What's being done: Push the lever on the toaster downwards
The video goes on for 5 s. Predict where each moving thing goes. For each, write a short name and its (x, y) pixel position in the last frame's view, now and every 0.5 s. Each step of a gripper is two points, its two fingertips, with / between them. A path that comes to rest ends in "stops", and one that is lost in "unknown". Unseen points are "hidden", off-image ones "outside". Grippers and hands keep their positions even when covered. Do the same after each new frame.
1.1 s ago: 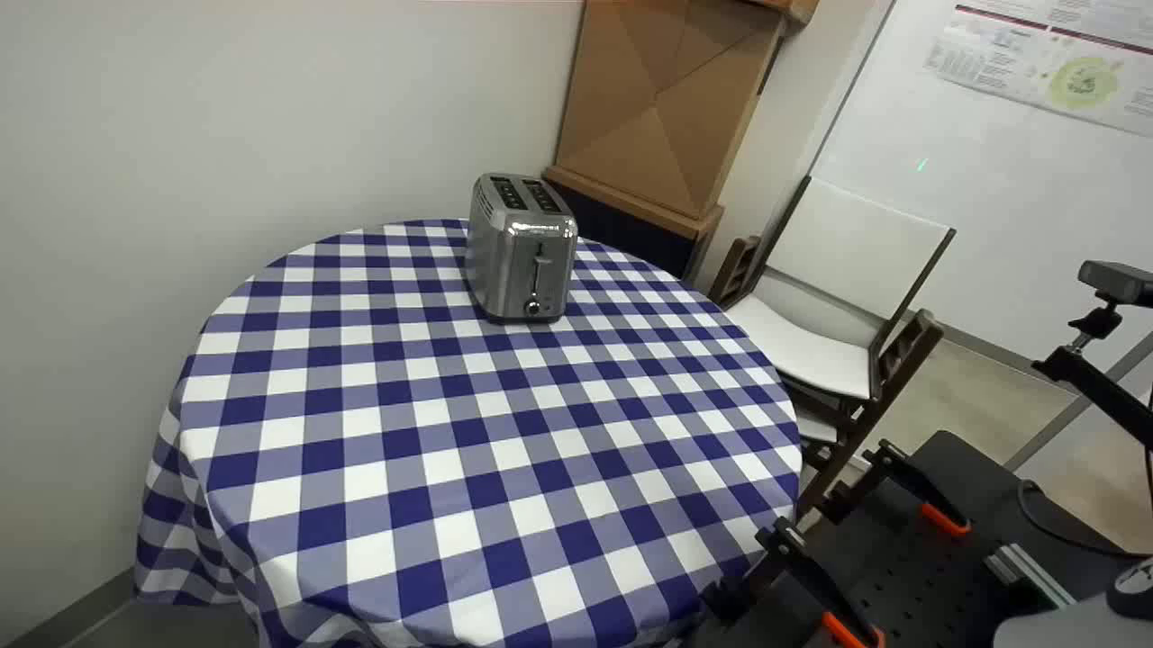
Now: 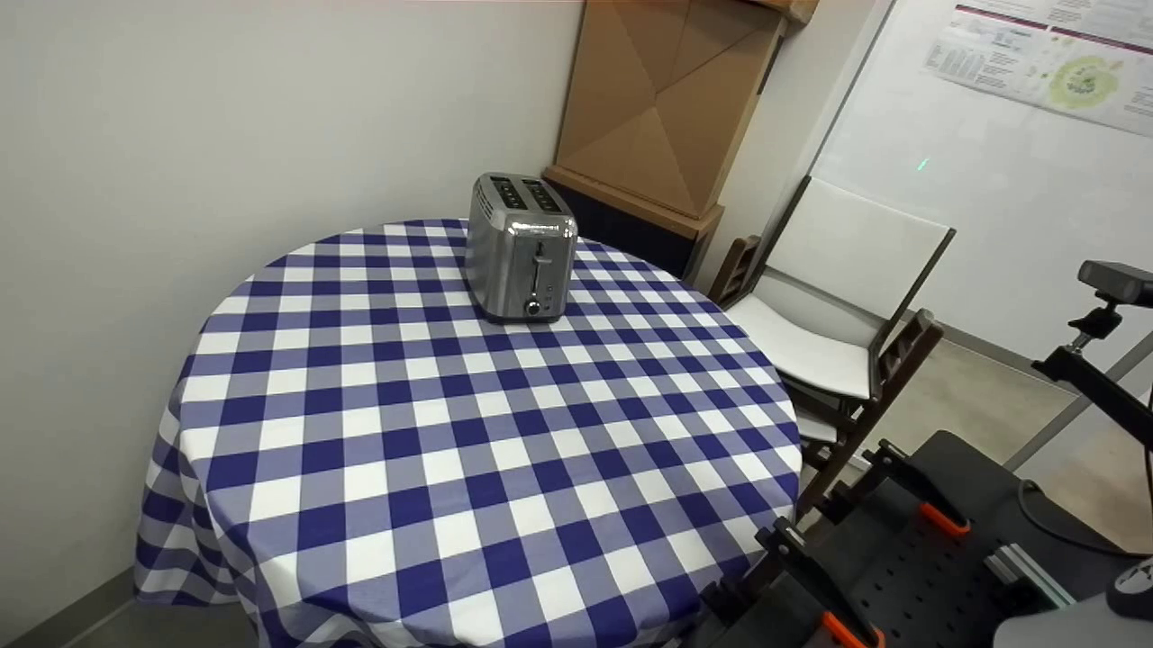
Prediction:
toaster lever: (542, 259) (542, 259) (542, 259) (542, 259) (542, 259) (542, 259) (540, 268) (538, 279) (535, 290) stops
gripper: outside (784, 46)/(733, 31) (681, 90)/(655, 87) (609, 131)/(609, 131) (581, 178)/(581, 178) (565, 218)/(565, 219) (543, 242)/(543, 242) (536, 273)/(536, 273) (537, 285)/(536, 285) (539, 270)/(539, 270) (578, 211)/(578, 211)

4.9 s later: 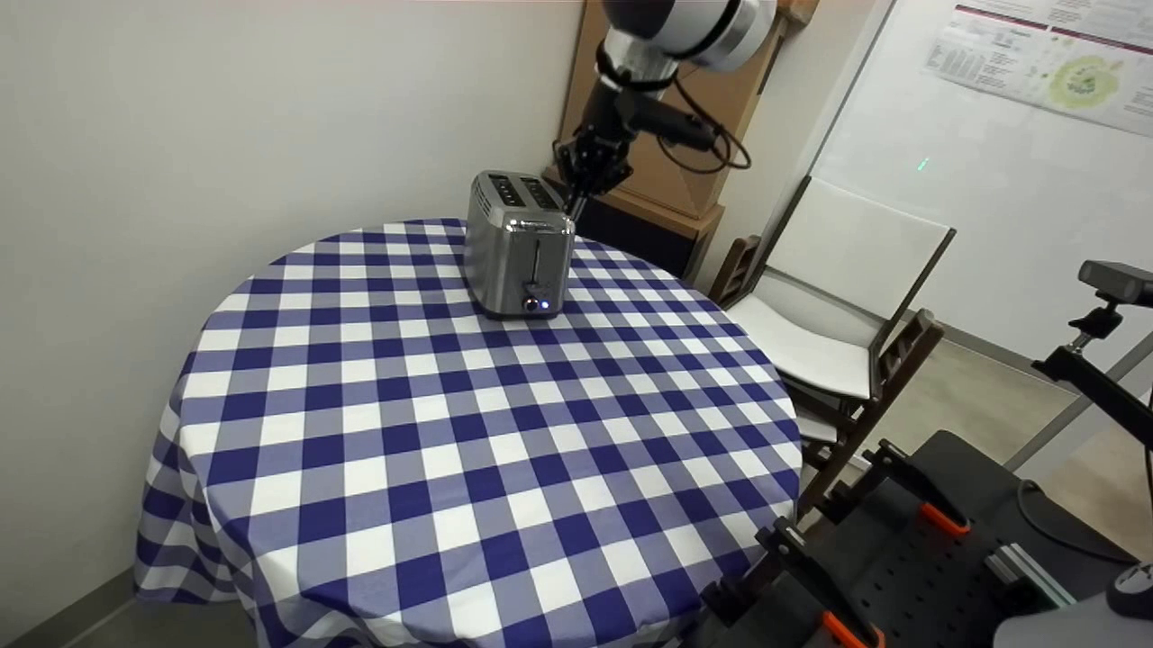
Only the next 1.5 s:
gripper: (570, 219)/(570, 219) (643, 159)/(637, 157) (720, 152)/(686, 148) (740, 141)/(689, 137)

